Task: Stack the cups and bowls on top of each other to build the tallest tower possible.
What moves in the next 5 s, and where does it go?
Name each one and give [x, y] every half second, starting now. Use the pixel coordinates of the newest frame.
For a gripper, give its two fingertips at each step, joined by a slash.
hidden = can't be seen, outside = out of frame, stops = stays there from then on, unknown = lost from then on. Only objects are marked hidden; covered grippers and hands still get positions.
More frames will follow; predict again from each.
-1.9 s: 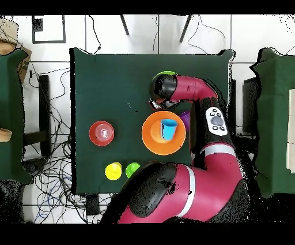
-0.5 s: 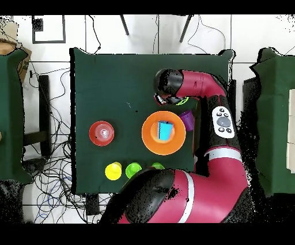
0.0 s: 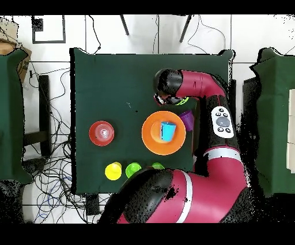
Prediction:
gripper: [167, 98]/[167, 98] [164, 97]/[164, 97] [167, 100]/[167, 100] [171, 99]/[171, 99] [175, 97]/[175, 97] [179, 99]/[179, 99] [173, 101]/[173, 101] [172, 104]/[172, 104] [173, 104]/[173, 104] stops

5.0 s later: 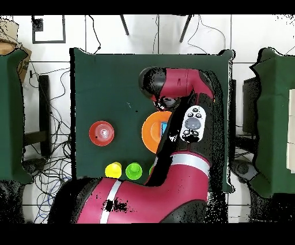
green bowl: hidden hidden hidden hidden hidden [177, 93] [177, 94] [178, 94] [181, 92] stops
gripper: [175, 105]/[175, 105] [174, 105]/[177, 103] [172, 107]/[179, 101] [173, 107]/[181, 102] [178, 110]/[186, 105] [181, 111]/[189, 106] [178, 110]/[185, 105] [172, 111]/[179, 107] [171, 108]/[178, 103] [171, 106]/[179, 101] [167, 105]/[175, 101]

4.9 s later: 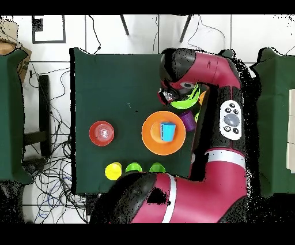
gripper: [168, 105]/[176, 101] [164, 108]/[172, 103] [160, 128]/[168, 123] [150, 138]/[157, 133] [142, 139]/[149, 133] [141, 140]/[147, 134] [140, 134]/[146, 129] [140, 131]/[147, 125] [144, 127]/[150, 122] [146, 124]/[152, 118] [147, 122]/[153, 117]

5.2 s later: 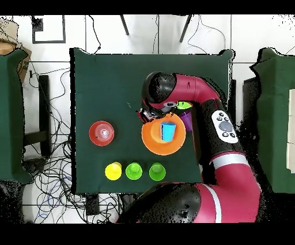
gripper: [147, 122]/[153, 117] [147, 124]/[153, 119] [146, 125]/[153, 120] [147, 126]/[153, 121] [154, 128]/[161, 123] [163, 129]/[170, 124] [163, 127]/[170, 121] [161, 123]/[168, 118] [160, 121]/[167, 115] stops

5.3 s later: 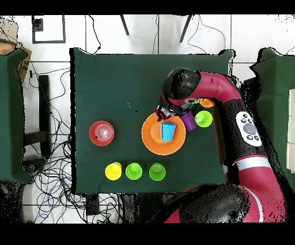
gripper: [162, 120]/[168, 115] [159, 122]/[165, 117] [159, 125]/[165, 120] [157, 125]/[163, 120] [153, 122]/[159, 117] [150, 124]/[156, 119] [152, 124]/[157, 119] [151, 121]/[156, 115] [151, 119]/[156, 113] [153, 117]/[158, 111] [156, 115]/[162, 109]

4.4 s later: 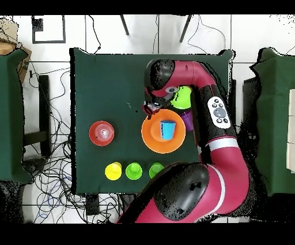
gripper: [152, 118]/[157, 112] [155, 115]/[161, 110] [157, 114]/[163, 109] [157, 115]/[163, 110] [157, 116]/[163, 110] [157, 116]/[164, 110] [160, 116]/[166, 110] [160, 116]/[166, 110] [159, 115]/[164, 110] stops

